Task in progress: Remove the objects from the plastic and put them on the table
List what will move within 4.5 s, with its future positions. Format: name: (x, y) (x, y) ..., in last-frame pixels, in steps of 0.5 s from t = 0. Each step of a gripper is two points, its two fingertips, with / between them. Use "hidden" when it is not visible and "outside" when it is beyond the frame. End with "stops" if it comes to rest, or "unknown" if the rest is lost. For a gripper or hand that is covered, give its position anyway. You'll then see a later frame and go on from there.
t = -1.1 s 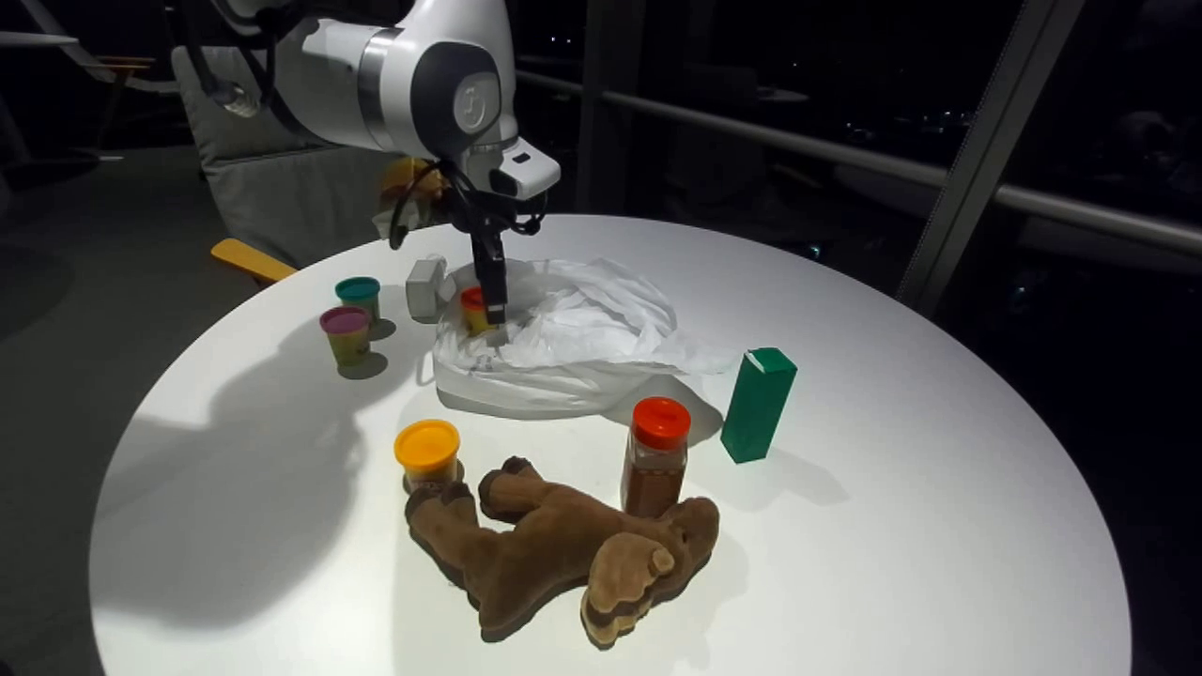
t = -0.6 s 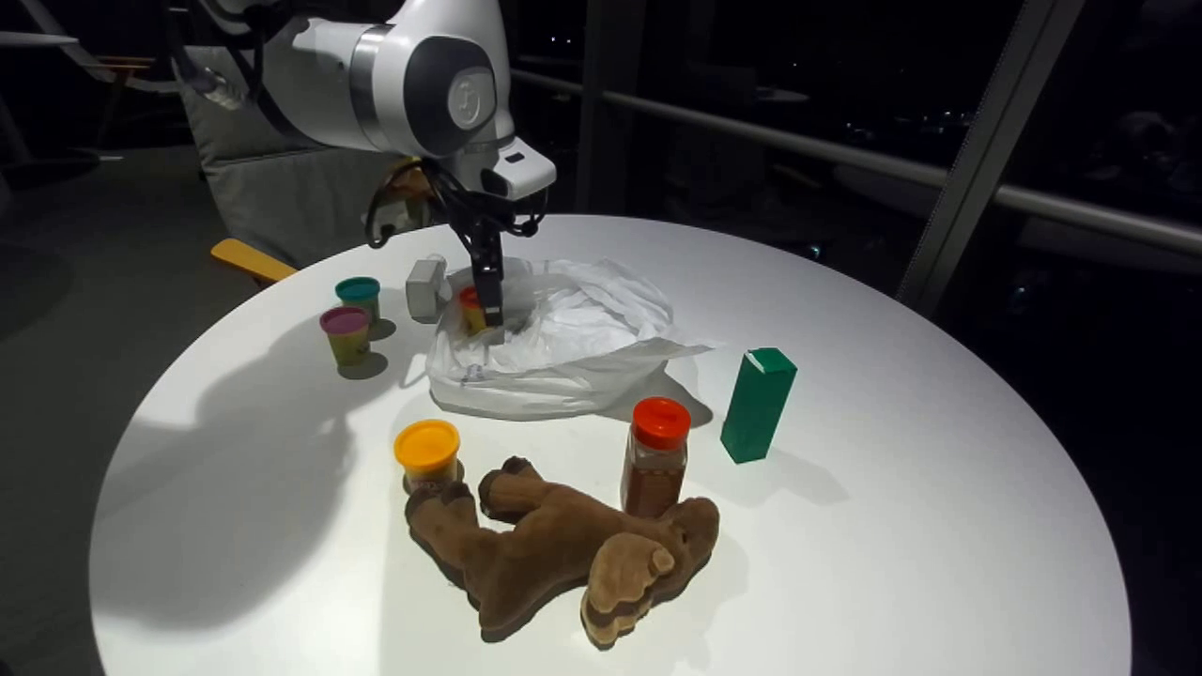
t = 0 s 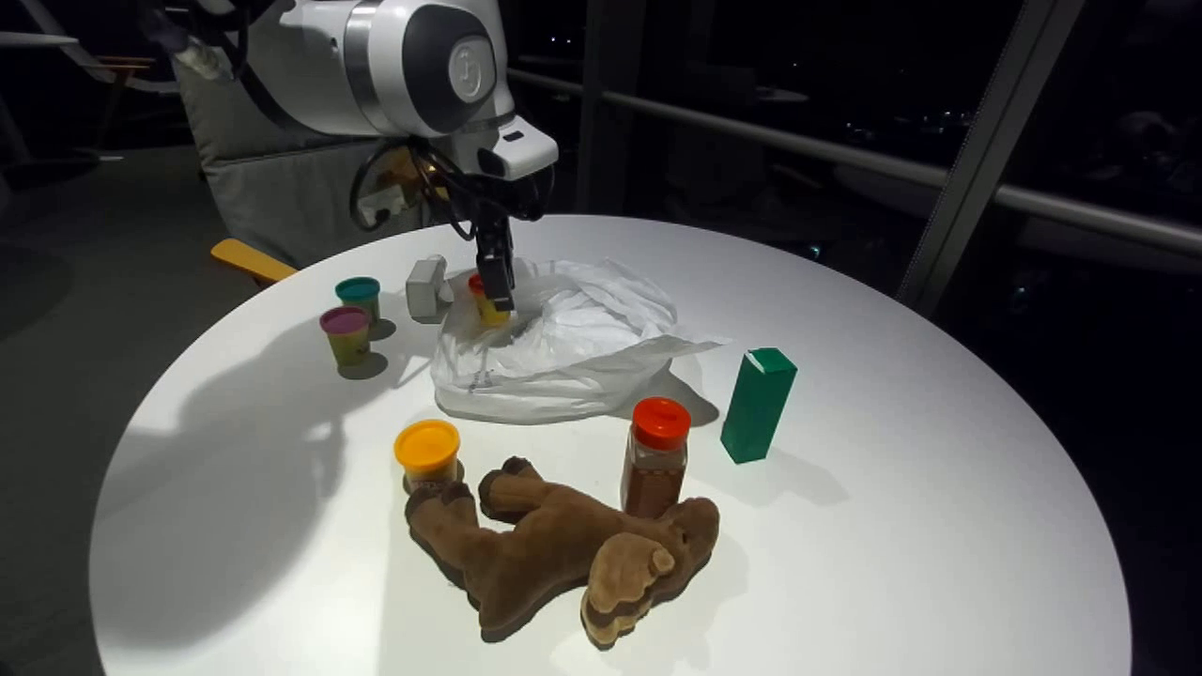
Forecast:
yellow play-dough tub with red lid: (490, 300) (505, 257) (421, 304) (312, 363) (300, 397) (274, 415) stops
gripper: (506, 311)/(507, 292) (529, 266)/(530, 247) (447, 314)/(447, 294) (332, 375)/(330, 351) (332, 414)/(322, 388) (331, 421)/(312, 390) (399, 356)/(369, 310) (397, 255)/(361, 235) (434, 78)/(359, 104) (447, 76)/(367, 103)

